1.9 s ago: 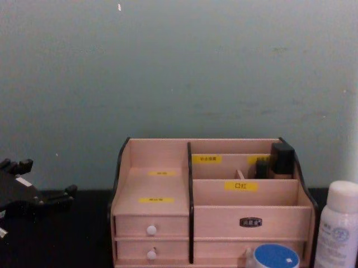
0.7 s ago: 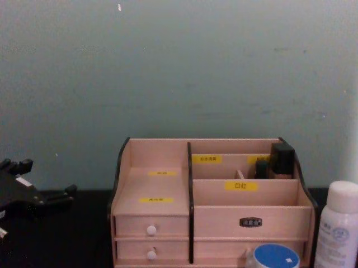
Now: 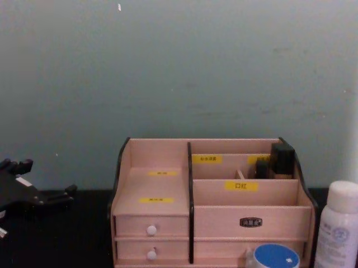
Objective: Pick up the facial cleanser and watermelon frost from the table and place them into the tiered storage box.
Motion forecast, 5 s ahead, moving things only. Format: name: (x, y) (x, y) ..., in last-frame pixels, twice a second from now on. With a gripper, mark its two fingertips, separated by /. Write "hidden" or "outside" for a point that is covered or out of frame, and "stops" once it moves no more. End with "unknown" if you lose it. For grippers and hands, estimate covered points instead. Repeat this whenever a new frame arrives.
robot's right gripper: outside outside outside outside outside (347, 257)/outside (336, 251)/outside (325, 246)/outside (318, 241)/(352, 220) stops

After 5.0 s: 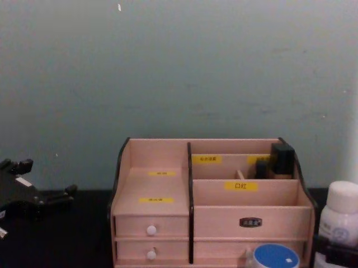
white spray bottle: (338, 232) (338, 232) (340, 232) (341, 232) (340, 228) (337, 212) (334, 195) (318, 174) (294, 151) (274, 132) (260, 123)
robot's right gripper: (318, 241)/(352, 222) (318, 241)/(353, 222) (320, 239)/(348, 223) (324, 236)/(345, 225) (324, 236)/(345, 225) (325, 219)/(345, 208) (321, 196)/(339, 185) (304, 170)/(322, 159) (277, 148)/(294, 139) (258, 130)/(275, 122) (244, 120)/(262, 113)

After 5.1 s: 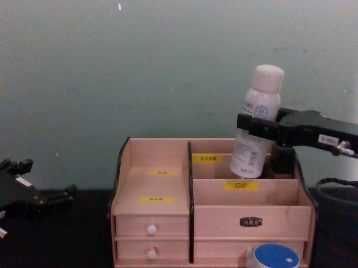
white spray bottle: (257, 122) (248, 119) (236, 123) (229, 127) (224, 135) (224, 142) (225, 148) (227, 154) (226, 158) (223, 159) (223, 159)
robot's right gripper: (242, 120)/(260, 112) (234, 118)/(251, 111) (222, 121)/(239, 115) (215, 126)/(232, 119) (210, 134)/(227, 127) (210, 142)/(226, 135) (213, 147)/(229, 140) (213, 147)/(229, 140) (209, 149)/(234, 138) (208, 150)/(236, 138) (218, 138)/(247, 124)

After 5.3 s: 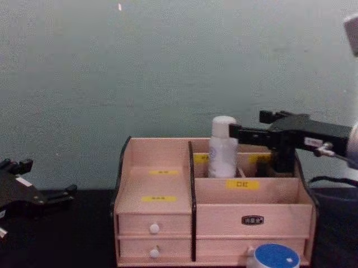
robot's right gripper: (234, 130)/(264, 116) (266, 143)/(295, 124) (281, 201)/(305, 176) (276, 237)/(299, 209) (272, 258)/(294, 227) outside/(294, 241) outside/(292, 242) outside/(290, 246) stops

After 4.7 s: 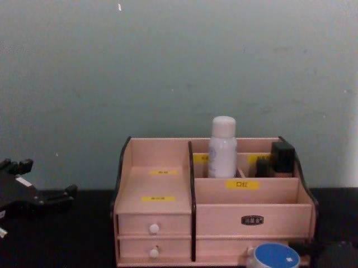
clear jar with blue lid: (272, 267) (272, 267) (272, 266) (272, 265) (272, 266) (272, 266) (271, 263) (268, 255) (254, 241) (231, 219) (210, 195)
robot's right gripper: outside/(292, 247) outside/(292, 247) outside/(289, 249) outside/(287, 250) outside/(288, 250) outside/(287, 251) (271, 267)/(285, 244) (269, 257)/(282, 233) (254, 241)/(267, 216) (231, 218)/(244, 194) (208, 193)/(221, 171)

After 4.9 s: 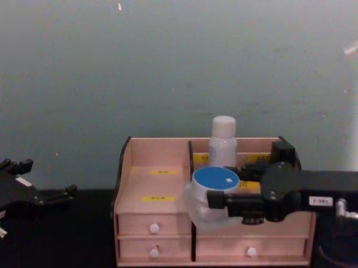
clear jar with blue lid: (213, 198) (198, 181) (180, 176) (170, 173) (163, 173) (161, 177) (161, 179) (161, 179) (160, 180) stops
robot's right gripper: (211, 198)/(224, 175) (194, 180)/(209, 160) (175, 173)/(191, 155) (162, 168)/(180, 151) (156, 168)/(174, 153) (154, 174)/(172, 160) (154, 175)/(172, 161) (154, 175)/(172, 161) (151, 179)/(176, 160) (151, 179)/(176, 160) (150, 168)/(175, 148)

